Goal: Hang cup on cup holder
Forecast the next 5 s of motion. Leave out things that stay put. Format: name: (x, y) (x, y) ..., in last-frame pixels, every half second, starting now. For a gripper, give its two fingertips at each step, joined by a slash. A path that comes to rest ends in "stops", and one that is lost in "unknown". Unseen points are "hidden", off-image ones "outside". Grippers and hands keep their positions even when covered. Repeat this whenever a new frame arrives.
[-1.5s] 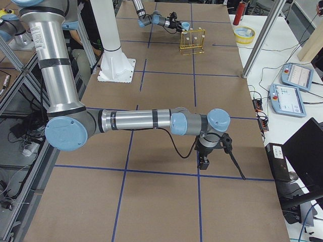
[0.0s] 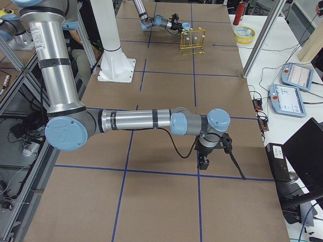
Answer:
light blue cup: (186, 27) (186, 27) (186, 27) (186, 22) (186, 17) (187, 11) (188, 5) (190, 2) (189, 3) (187, 6) (186, 9)
robot's left gripper: (185, 30)/(187, 34) (185, 30)/(187, 35) (185, 31)/(187, 35) (186, 29)/(187, 33) (186, 21)/(186, 26) (187, 12)/(186, 19) (190, 4)/(188, 12) outside/(191, 5) outside (190, 2)/(189, 5) (187, 10)/(186, 12)

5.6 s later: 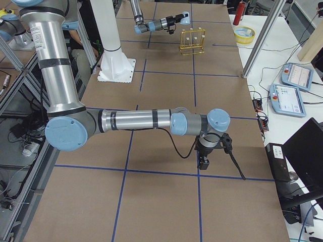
light blue cup: (185, 18) (184, 22) (184, 24) (183, 26) (183, 28) (184, 32) (184, 34) stops
robot's left gripper: (187, 17)/(186, 19) (186, 21)/(185, 23) (186, 24)/(185, 25) (186, 26)/(185, 28) (185, 27)/(184, 29) (184, 27)/(183, 30) (184, 24)/(183, 27) (181, 12)/(181, 18) (180, 6)/(180, 17) (180, 13)/(178, 24) (177, 23)/(173, 28)

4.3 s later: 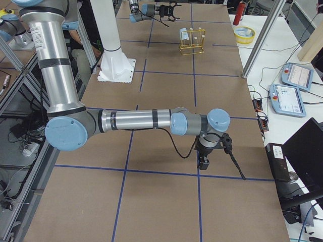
robot's left gripper: (180, 10)/(179, 21) (179, 21)/(175, 27) (177, 23)/(173, 26) (182, 19)/(177, 21) (184, 8)/(179, 12) outside outside outside outside outside outside/(181, 2)

